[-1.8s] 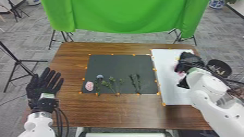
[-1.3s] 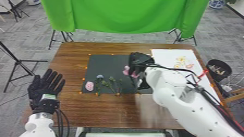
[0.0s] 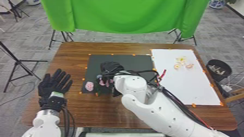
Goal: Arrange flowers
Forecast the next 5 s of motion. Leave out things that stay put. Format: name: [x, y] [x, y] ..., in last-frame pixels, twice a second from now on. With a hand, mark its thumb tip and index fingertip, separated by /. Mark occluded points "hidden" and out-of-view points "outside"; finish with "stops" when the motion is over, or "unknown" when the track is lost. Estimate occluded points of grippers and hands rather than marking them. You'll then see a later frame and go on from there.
small yellow-peach rosebud: [177, 67] [177, 67] [177, 67] [177, 67] [175, 68] [167, 69] [134, 69] [118, 80] [117, 82] [117, 83] [117, 84]
left robot hand: [48, 74]/[59, 70] [48, 74]/[59, 69] [48, 73]/[60, 68] [48, 73]/[60, 67] [50, 72]/[62, 67] [52, 72]/[63, 67] [51, 72]/[63, 67] [53, 71]/[64, 66] [53, 71]/[64, 66] [51, 71]/[62, 66] [49, 71]/[60, 66]
right robot hand: [108, 80]/[103, 80] [135, 74]/[131, 73] [162, 69]/[159, 67] [183, 65]/[180, 63] [179, 69]/[176, 67] [170, 71]/[167, 69] [139, 71]/[135, 69] [121, 80]/[118, 77] [120, 80]/[116, 78] [123, 78]/[118, 74] [158, 61]/[153, 58]

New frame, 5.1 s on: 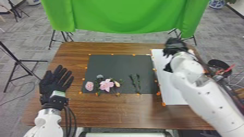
peach-pink carnation: hidden hidden [185, 68] [185, 67] [161, 69] [138, 72] [134, 73] [134, 74] stops
left robot hand: [49, 71]/[60, 65] [48, 72]/[60, 67] [49, 73]/[61, 68] [49, 74]/[61, 68] [48, 73]/[60, 67] [47, 72]/[59, 67] [45, 73]/[57, 68] [44, 74]/[56, 69] [46, 73]/[57, 68] [50, 71]/[61, 65] [50, 71]/[62, 65]
right robot hand: [169, 56]/[164, 54] [189, 66]/[187, 63] [188, 71]/[185, 70] [187, 70]/[184, 68] [164, 72]/[161, 70] [142, 74]/[139, 71] [138, 75]/[135, 72] [138, 76]/[135, 73] [153, 72]/[149, 69] [178, 64]/[173, 62] [181, 66]/[178, 64]

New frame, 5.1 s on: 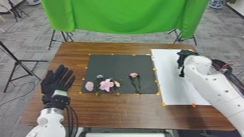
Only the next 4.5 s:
white and yellow daisy: hidden [173, 68] [160, 74] [147, 80] [145, 82] stops
left robot hand: [50, 71]/[62, 65] [50, 72]/[61, 66] [50, 72]/[61, 67] [50, 73]/[61, 68] [48, 71]/[58, 65] [41, 68]/[52, 61] [28, 66]/[42, 58] [31, 63]/[45, 55] [36, 61]/[48, 53] [39, 60]/[52, 51]
right robot hand: [182, 66]/[178, 65] [175, 67]/[169, 65] [164, 73]/[158, 70] [153, 78]/[147, 76] [166, 60]/[156, 58] [182, 44]/[169, 43] [195, 42]/[181, 40] [200, 43]/[187, 42] [203, 46]/[189, 46] [204, 50]/[190, 49]

